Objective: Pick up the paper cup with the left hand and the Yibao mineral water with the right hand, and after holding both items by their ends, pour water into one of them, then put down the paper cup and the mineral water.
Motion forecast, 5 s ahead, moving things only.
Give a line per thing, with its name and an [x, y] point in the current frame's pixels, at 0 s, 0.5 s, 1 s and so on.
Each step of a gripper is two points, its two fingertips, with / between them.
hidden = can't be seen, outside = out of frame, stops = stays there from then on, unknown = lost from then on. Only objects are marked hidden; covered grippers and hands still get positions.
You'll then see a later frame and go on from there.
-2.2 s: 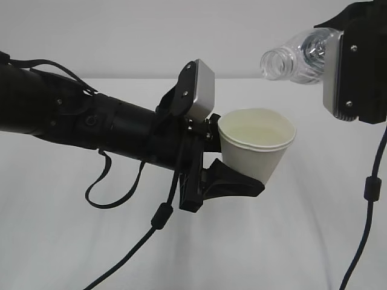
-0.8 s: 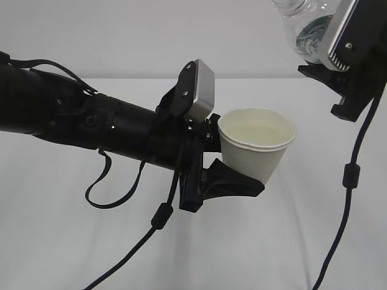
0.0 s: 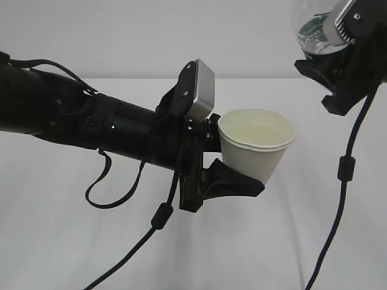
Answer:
clear water bottle with green label: [322, 32] [326, 31] [329, 30] [332, 29] [334, 29] [339, 31] [346, 32] [358, 34] [371, 35] [365, 42] [361, 46]
robot's right gripper: [302, 67]/[324, 37] [300, 65]/[325, 38] [300, 63]/[326, 40] [296, 60]/[323, 40] [295, 59]/[323, 42] [299, 59]/[328, 44] [308, 60]/[337, 46] [320, 61]/[351, 47] [328, 65]/[358, 53] [324, 79]/[351, 71] [330, 65]/[357, 58]

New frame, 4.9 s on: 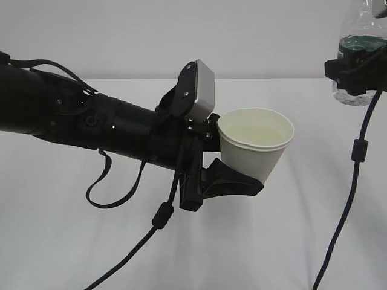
white paper cup: [254, 146] [254, 146] [254, 146] [254, 146] [254, 146] [255, 140] stops
clear water bottle with green label: [361, 48] [360, 39] [355, 40] [354, 40] [348, 47] [336, 58] [328, 69] [323, 81] [319, 90] [315, 91] [312, 97]
robot's left gripper: [253, 156]/[258, 183] [253, 156]/[258, 183] [253, 156]/[258, 183] [253, 156]/[258, 183] [253, 156]/[258, 183] [254, 150]/[260, 177] stops
robot's right gripper: [329, 70]/[357, 62] [330, 58]/[358, 52] [324, 58]/[352, 52] [326, 57]/[353, 52] [320, 62]/[346, 58] [310, 75]/[335, 71] [303, 88]/[326, 85] [297, 103]/[319, 99] [296, 107]/[318, 103] [292, 107]/[314, 103] [289, 112]/[310, 108]

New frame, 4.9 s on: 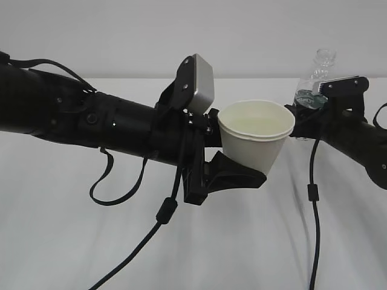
clear water bottle with green label: [312, 97] [311, 98] [310, 103] [308, 112] [308, 114] [306, 114] stops
robot's right gripper: [290, 112]/[310, 108] [289, 110]/[310, 106] [289, 121]/[310, 117] [287, 127]/[307, 123] [287, 126]/[307, 123] [282, 124]/[309, 119] [280, 125]/[307, 119] [281, 128]/[309, 122] [285, 133]/[313, 126] [294, 133]/[323, 126] [303, 130]/[334, 122]

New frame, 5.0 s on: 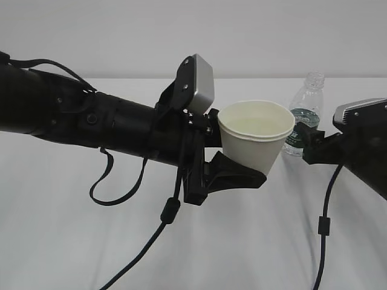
white paper cup: [255, 138] [255, 138] [255, 138] [255, 136] [250, 128] [241, 119] [223, 109] [202, 99] [185, 92] [163, 86] [145, 80]
robot's left gripper: [254, 149]/[261, 176] [254, 149]/[261, 176] [254, 149]/[261, 176] [255, 145]/[262, 171] [251, 139]/[260, 163] [239, 133]/[251, 155] [223, 124]/[236, 141] [201, 111]/[215, 126] [185, 106]/[199, 119] [165, 100]/[179, 112] [145, 94]/[159, 105]
robot's right gripper: [303, 130]/[334, 122] [313, 127]/[347, 119] [329, 109]/[366, 101] [348, 88]/outside [361, 82]/outside [368, 84]/outside [366, 86]/outside [364, 87]/outside [361, 91]/outside [360, 92]/outside [359, 93]/outside

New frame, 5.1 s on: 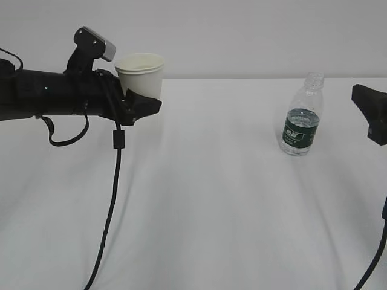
white paper cup: [141, 79] [125, 75] [109, 72] [111, 95] [109, 94] [107, 92] [102, 84] [105, 86] [108, 95] [110, 104] [111, 111]
robot's left gripper: [141, 93]/[155, 103] [126, 89]/[141, 98] [111, 87]/[127, 95] [113, 109]/[128, 115] [109, 106]/[125, 112] [108, 104]/[124, 110] [103, 97]/[119, 102] [107, 97]/[123, 103] [109, 106]/[125, 112] [110, 114]/[125, 120] [111, 126]/[126, 132]
robot's right gripper: [359, 93]/outside [358, 96]/outside [357, 96]/outside [357, 99]/outside [356, 103]/outside [356, 107]/outside stops

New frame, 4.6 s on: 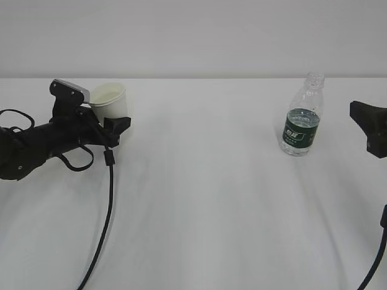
white paper cup: [110, 105] [111, 112] [112, 118] [112, 119] [112, 121] [112, 121] [111, 121] [109, 121] stops
robot's left gripper: [110, 114]/[125, 120] [111, 126]/[126, 132] [111, 128]/[126, 133] [110, 125]/[128, 132] [110, 122]/[129, 129] [110, 122]/[129, 129] [103, 124]/[123, 131] [97, 127]/[117, 133] [95, 126]/[116, 133] [93, 124]/[115, 132] [89, 124]/[111, 132]

